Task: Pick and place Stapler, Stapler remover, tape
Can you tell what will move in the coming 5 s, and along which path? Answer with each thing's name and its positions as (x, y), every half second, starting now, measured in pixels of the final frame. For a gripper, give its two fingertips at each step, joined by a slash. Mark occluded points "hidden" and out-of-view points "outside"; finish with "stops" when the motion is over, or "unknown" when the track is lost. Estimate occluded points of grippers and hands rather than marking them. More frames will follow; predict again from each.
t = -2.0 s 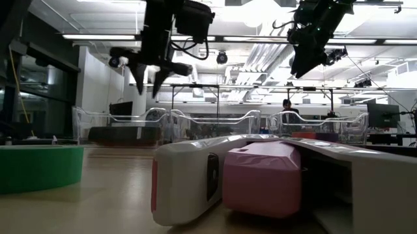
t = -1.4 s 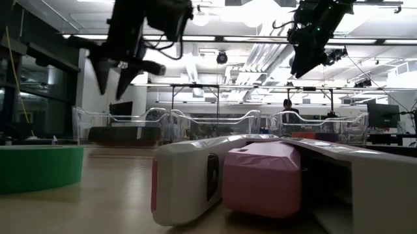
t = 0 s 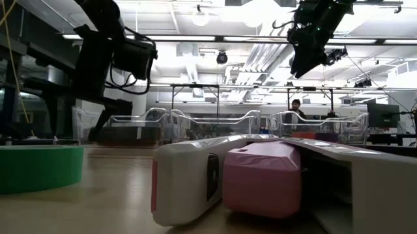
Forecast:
small staple remover: (56, 143) (63, 144) (64, 144) (65, 144) (71, 145) (96, 136) (134, 121) (172, 104) (193, 93) (204, 92) (215, 96)
robot's left gripper: (56, 134)/(90, 140) (52, 147)/(88, 152) (52, 147)/(88, 152) (58, 148)/(85, 152) (64, 150)/(78, 152) (66, 150)/(77, 151) (111, 137)/(119, 137) (172, 110)/(179, 106) (198, 93)/(204, 88) (205, 94)/(211, 89) (215, 99)/(221, 97)

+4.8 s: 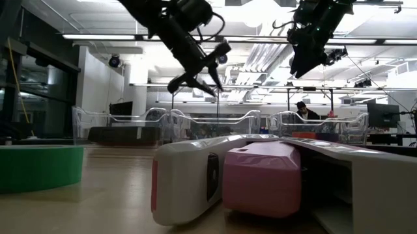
small staple remover: (216, 92) (215, 101) (219, 114) (216, 121) (209, 128) (205, 132) (204, 134) stops
robot's left gripper: (215, 95)/(221, 91) (214, 103)/(220, 101) (219, 116)/(225, 114) (212, 121)/(218, 120) (204, 126)/(214, 124) (201, 127)/(217, 124) (200, 126)/(217, 123) (197, 118)/(213, 115) (183, 113)/(199, 112) (182, 108)/(198, 107) (180, 91)/(194, 85)

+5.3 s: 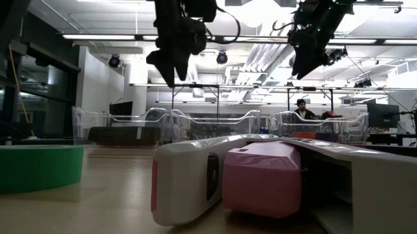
green tape roll: (27, 169) (27, 169) (27, 169) (27, 169) (27, 169) (24, 169) (20, 169) (19, 168) (31, 157) (132, 145) (184, 106)
robot's left gripper: (171, 88)/(182, 82) (153, 92)/(163, 88) (122, 87)/(133, 81) (93, 90)/(104, 83) (91, 108)/(78, 103) (86, 143)/(57, 139) (67, 153)/(24, 147) (59, 165)/(30, 165) (61, 164)/(57, 164) (135, 146)/(135, 147) (194, 100)/(196, 100)

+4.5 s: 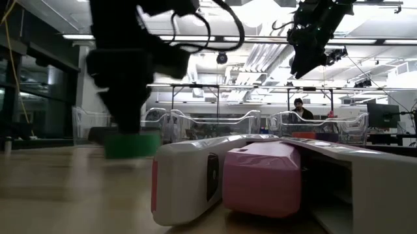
green tape roll: (132, 145) (184, 106) (231, 72) (241, 54) (242, 53) (245, 45) (248, 36) (250, 38) (252, 41) (264, 69) (296, 94)
robot's left gripper: (135, 146)/(135, 147) (194, 100)/(196, 100) (223, 75)/(225, 74) (235, 59)/(237, 58) (237, 58)/(239, 57) (241, 50)/(242, 48) (243, 46)/(244, 45) (241, 50)/(247, 45) (239, 46)/(248, 36) (225, 63)/(236, 57) (223, 63)/(235, 57)
robot's right gripper: (292, 75)/(296, 79) (292, 75)/(296, 79) (281, 64)/(279, 72) (271, 51)/(264, 63) (253, 45)/(248, 54) (249, 31)/(243, 41) (246, 25)/(243, 30) (246, 29)/(245, 31) (248, 35)/(247, 38) (256, 65)/(256, 66) (287, 94)/(288, 95)

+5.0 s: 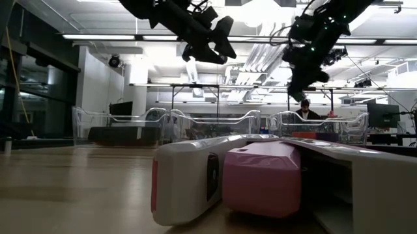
green tape roll: (296, 94) (306, 108) (316, 122) (315, 121) (314, 121) (313, 121) (313, 119) (313, 118) (313, 119) stops
robot's right gripper: (287, 94)/(288, 95) (311, 113)/(312, 113) (314, 125)/(315, 126) (310, 123)/(311, 123) (313, 123)/(314, 123) (314, 123)/(315, 123) (316, 122)/(316, 123) (318, 122)/(318, 122) (317, 122)/(316, 123) (316, 123)/(316, 123) (321, 126)/(321, 126)

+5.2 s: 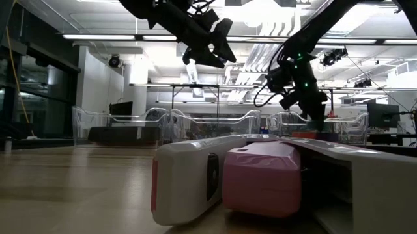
robot's left gripper: (223, 67)/(234, 61) (223, 67)/(234, 61) (223, 67)/(234, 61) (223, 67)/(234, 61) (225, 66)/(236, 60) (208, 71)/(221, 61) (189, 74)/(213, 56) (186, 81)/(216, 62) (197, 96)/(236, 70) (190, 114)/(238, 88) (225, 120)/(287, 89)
robot's right gripper: (324, 130)/(323, 130) (321, 130)/(320, 130) (324, 128)/(322, 128) (321, 115)/(320, 114) (313, 97)/(314, 95) (301, 86)/(306, 86) (294, 84)/(299, 84) (290, 77)/(295, 78) (302, 56)/(308, 58) (305, 48)/(310, 51) (303, 43)/(306, 48)

